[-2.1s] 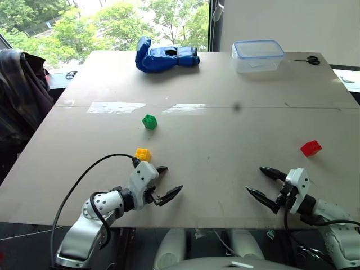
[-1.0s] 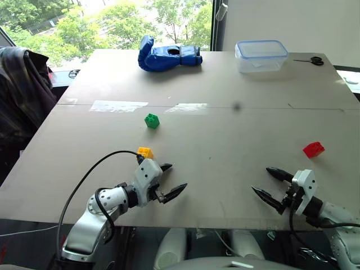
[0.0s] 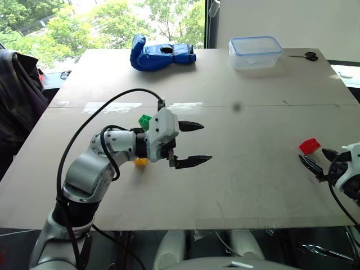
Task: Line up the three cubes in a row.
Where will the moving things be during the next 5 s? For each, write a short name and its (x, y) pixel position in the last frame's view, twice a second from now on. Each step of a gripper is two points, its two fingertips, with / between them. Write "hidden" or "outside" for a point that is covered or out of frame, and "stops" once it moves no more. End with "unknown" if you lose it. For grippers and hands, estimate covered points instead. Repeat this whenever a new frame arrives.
red cube: (311, 148) (311, 148) (295, 147) (244, 151) stops
green cube: (147, 121) (147, 121) (147, 121) (147, 121) (147, 121) (147, 121) (147, 121) (147, 121) (148, 120) (161, 125) (200, 153)
left gripper: (204, 127)/(212, 157) (207, 137)/(212, 168) (206, 138)/(211, 170) (195, 144)/(199, 174) (183, 143)/(192, 170) (159, 129)/(177, 150) (124, 117)/(148, 129) (139, 112)/(161, 127) (142, 113)/(161, 126) (157, 121)/(169, 130) (201, 146)/(206, 162)
right gripper: (322, 148)/(298, 155) (320, 144)/(299, 149) (300, 142)/(290, 148) (244, 143)/(242, 157) (247, 140)/(247, 159) (250, 131)/(250, 158) (237, 122)/(230, 149) (242, 116)/(230, 140) (244, 118)/(231, 141) (247, 122)/(234, 145) (263, 136)/(251, 159)

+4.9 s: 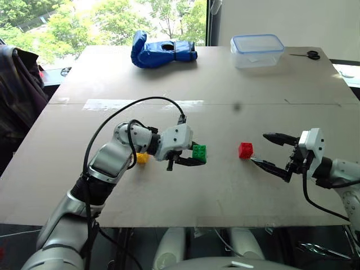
green cube: (199, 154) (205, 152) (211, 151) stops
yellow cube: (142, 155) hidden hidden hidden (142, 155) (142, 155) (142, 155) (142, 155) (144, 153) (157, 145) (170, 147)
left gripper: (200, 146)/(205, 163) (205, 145)/(210, 160) (210, 145)/(216, 158) (214, 142)/(217, 161) (211, 127)/(213, 151) (149, 133)/(160, 152) (133, 147)/(153, 159) (128, 154)/(151, 161) (139, 149)/(154, 154) (152, 145)/(164, 149) (167, 145)/(175, 153)
right gripper: (263, 135)/(250, 158) (266, 138)/(254, 162) (270, 141)/(257, 165) (271, 143)/(258, 168) (268, 142)/(257, 168) (262, 133)/(253, 160) (249, 133)/(243, 161) (243, 133)/(236, 161) (244, 134)/(236, 162) (245, 136)/(238, 164) (247, 138)/(239, 165)

